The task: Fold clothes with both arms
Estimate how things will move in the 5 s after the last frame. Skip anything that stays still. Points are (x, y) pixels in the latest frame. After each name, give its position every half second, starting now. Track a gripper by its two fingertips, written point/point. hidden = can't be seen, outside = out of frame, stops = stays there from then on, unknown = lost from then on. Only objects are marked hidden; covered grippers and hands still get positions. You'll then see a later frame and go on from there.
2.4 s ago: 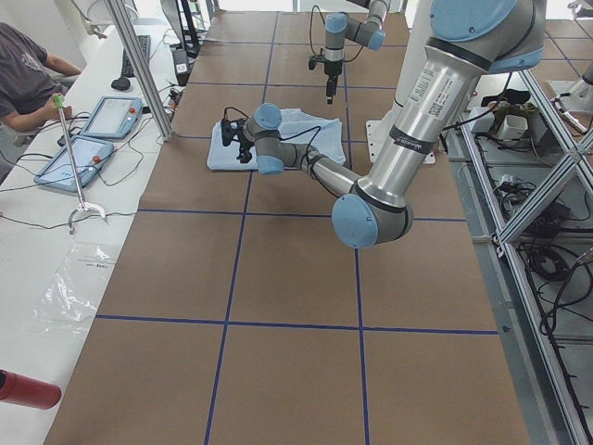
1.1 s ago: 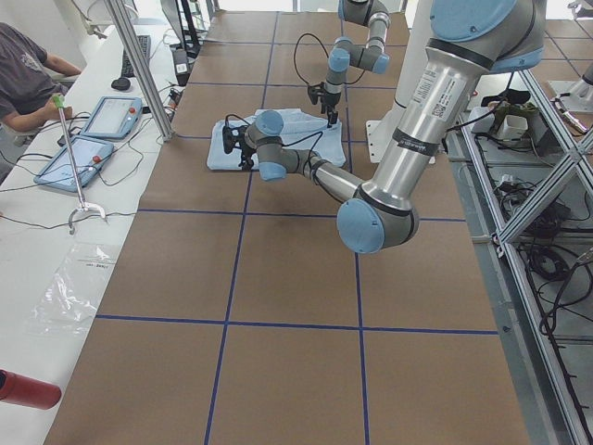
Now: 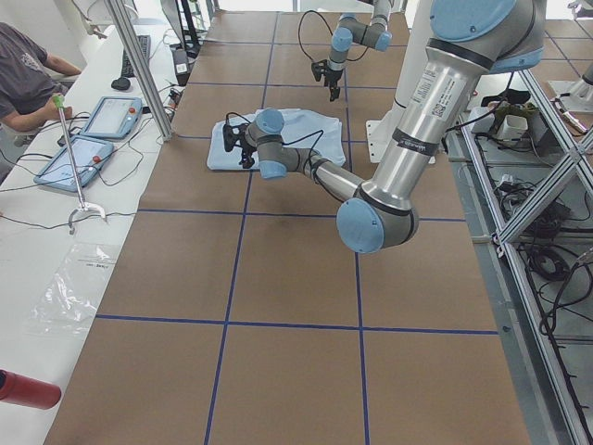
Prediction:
robot's left gripper: (241, 163)/(239, 140) (241, 160)/(239, 137) (242, 161)/(240, 138) (243, 162)/(241, 139) (244, 159)/(242, 136) (244, 159)/(242, 136) (244, 160)/(242, 137) (244, 161)/(242, 138) (246, 160)/(244, 137) (276, 162)/(272, 139) (318, 166)/(309, 145)
robot's right gripper: (332, 102)/(326, 88) (333, 107)/(330, 93) (333, 118)/(342, 108) (327, 121)/(343, 118) (324, 122)/(341, 121) (326, 122)/(342, 121) (329, 124)/(344, 123) (334, 126)/(340, 125) (337, 125)/(337, 125) stops

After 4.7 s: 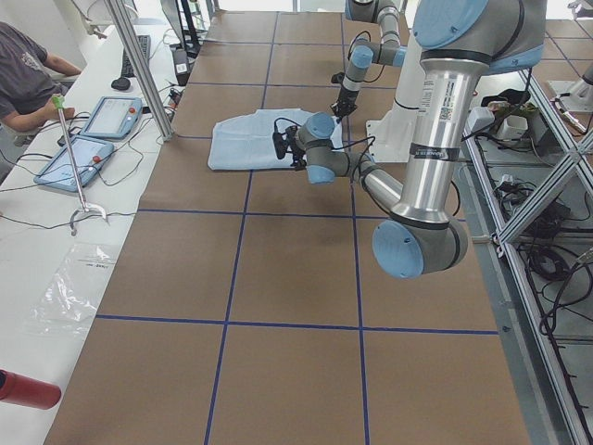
light blue shirt: (276, 141) (276, 141) (276, 141) (276, 141) (276, 141) (276, 141) (283, 138) (290, 136) (283, 137) (277, 138) (270, 139)
robot's left gripper: (297, 165)/(291, 143) (333, 167)/(323, 148) (348, 168)/(338, 153) (348, 169)/(340, 158) (346, 167)/(341, 161) (343, 161)/(343, 161) (353, 151)/(353, 151) (357, 130)/(357, 130) (328, 115)/(328, 115) (286, 123)/(286, 122) (257, 138)/(257, 138)
robot's right gripper: (338, 123)/(338, 123) (340, 122)/(340, 122) (340, 122)/(340, 122) (340, 122)/(340, 122) (340, 122)/(340, 122) (340, 122)/(340, 122) (352, 118)/(352, 118) (352, 102)/(352, 102) (324, 92)/(324, 92) (290, 97)/(290, 97) (262, 112)/(262, 112)

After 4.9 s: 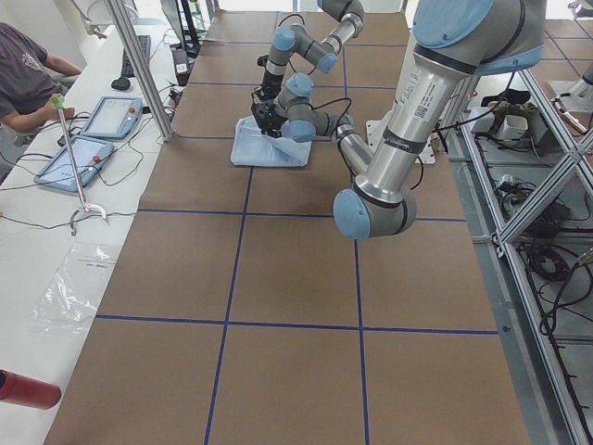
robot's left gripper: (264, 133)/(263, 133) (243, 150)/(243, 150) (236, 154)/(236, 154) (227, 159)/(226, 156) (218, 166)/(215, 151) (213, 194)/(217, 178) (201, 244)/(217, 220) (195, 258)/(213, 232) (195, 258)/(215, 234) (204, 260)/(225, 236) (210, 274)/(228, 247)
robot's right gripper: (266, 109)/(266, 109) (252, 119)/(253, 119) (246, 120)/(247, 120) (238, 120)/(247, 120) (234, 104)/(250, 102) (245, 70)/(256, 66) (260, 38)/(264, 31) (267, 20)/(268, 12) stops

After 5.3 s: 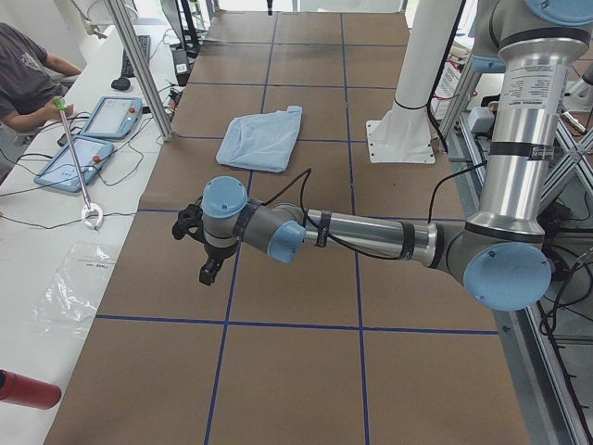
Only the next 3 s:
robot's left gripper: (212, 282)/(228, 254) (219, 293)/(232, 263) (220, 292)/(232, 262) (222, 284)/(236, 254) stops
robot's right gripper: (274, 16)/(273, 9) (283, 16)/(282, 9) stops

